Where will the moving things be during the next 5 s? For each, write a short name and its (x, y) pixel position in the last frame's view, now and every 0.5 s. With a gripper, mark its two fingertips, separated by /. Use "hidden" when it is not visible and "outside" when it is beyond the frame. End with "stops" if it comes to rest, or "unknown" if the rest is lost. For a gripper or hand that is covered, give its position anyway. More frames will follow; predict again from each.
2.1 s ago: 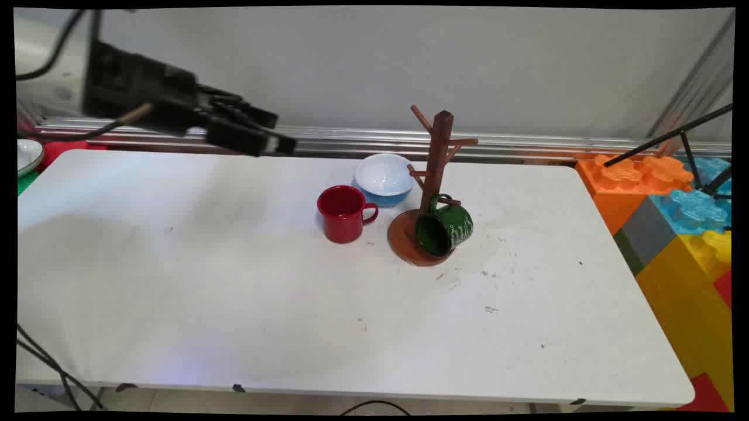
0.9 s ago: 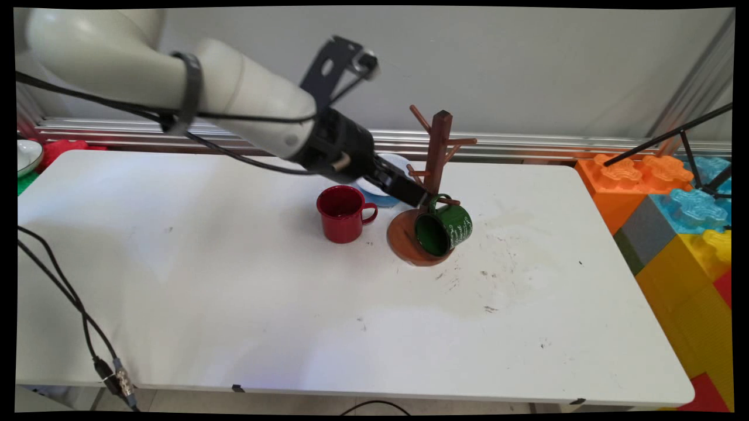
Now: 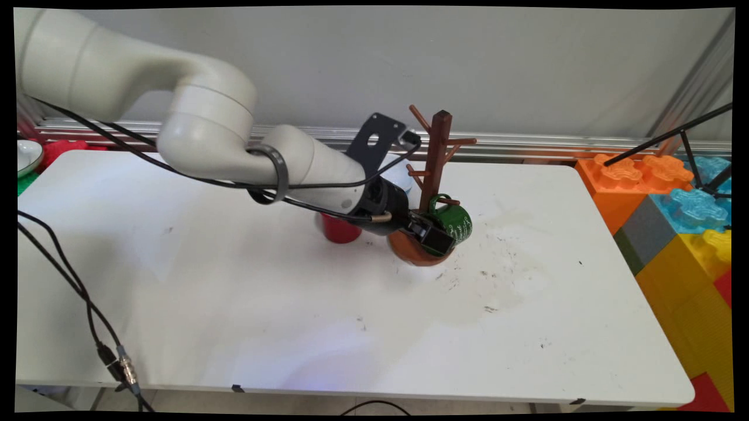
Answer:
green mug with white lettering: (445, 229) (445, 229) (445, 229) (445, 229) (445, 229) (451, 226) (458, 223) (466, 220) (470, 225) (473, 233) (486, 248)
black robot gripper: (452, 247)/(431, 221) (462, 250)/(439, 225) (469, 255)/(443, 228) (475, 259)/(447, 231) (477, 260)/(449, 232) (473, 249)/(455, 230) (468, 239)/(460, 229) (473, 237)/(467, 229) (477, 242)/(472, 234) (481, 250)/(477, 242) (493, 267)/(490, 258)

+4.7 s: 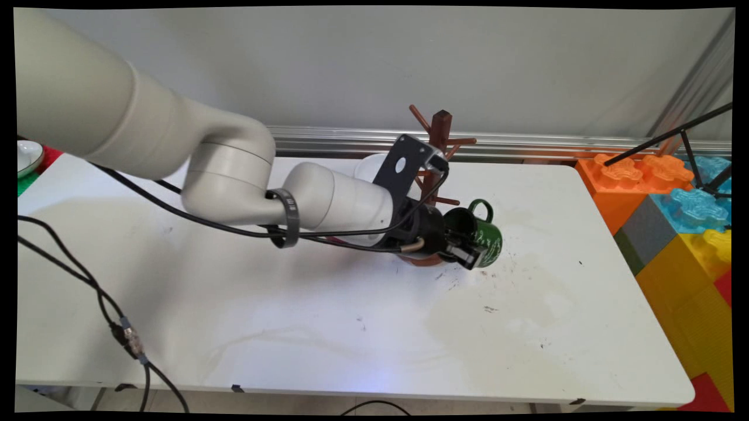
green mug with white lettering: (474, 236) (497, 259) (520, 281) (499, 271) (471, 255) (440, 236) (397, 218) (361, 219) (344, 230) (340, 243) (339, 252)
black robot gripper: (482, 254)/(479, 246) (503, 278)/(500, 270) (524, 303)/(521, 294) (500, 294)/(498, 284) (469, 279)/(469, 269) (436, 261)/(436, 251) (390, 240)/(392, 231) (351, 241)/(354, 231) (333, 251)/(338, 242) (331, 263)/(334, 254) (331, 272)/(335, 264)

